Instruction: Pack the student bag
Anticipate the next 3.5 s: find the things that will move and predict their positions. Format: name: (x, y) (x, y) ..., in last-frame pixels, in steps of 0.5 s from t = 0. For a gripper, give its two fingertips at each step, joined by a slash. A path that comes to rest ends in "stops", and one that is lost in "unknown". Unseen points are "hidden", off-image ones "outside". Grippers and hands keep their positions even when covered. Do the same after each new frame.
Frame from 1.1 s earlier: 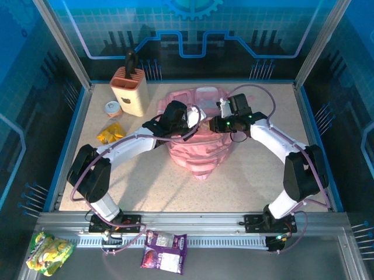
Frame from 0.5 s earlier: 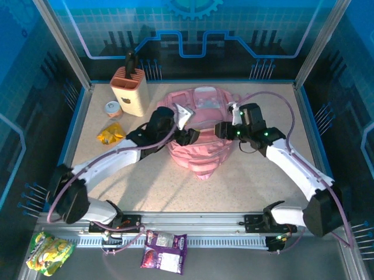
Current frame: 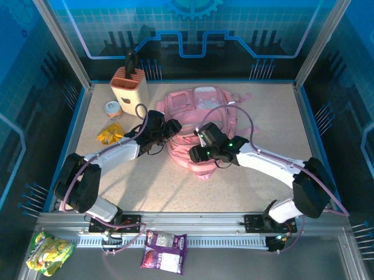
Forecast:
pink backpack: (198, 128) (198, 128) (199, 128) (192, 128) (191, 128) stops
robot's left gripper: (169, 135)/(179, 127) (176, 129)/(177, 128) (177, 127)/(177, 127) (164, 121)/(166, 120) (179, 142)/(188, 132) (178, 133)/(179, 132) (111, 143)/(131, 134) (121, 137)/(141, 136)
robot's right gripper: (193, 154)/(203, 150) (185, 143)/(195, 139) (190, 137)/(190, 137) (215, 137)/(215, 137) (210, 142)/(211, 142) (212, 135)/(218, 133) (248, 132)/(269, 132) (241, 134)/(260, 131)

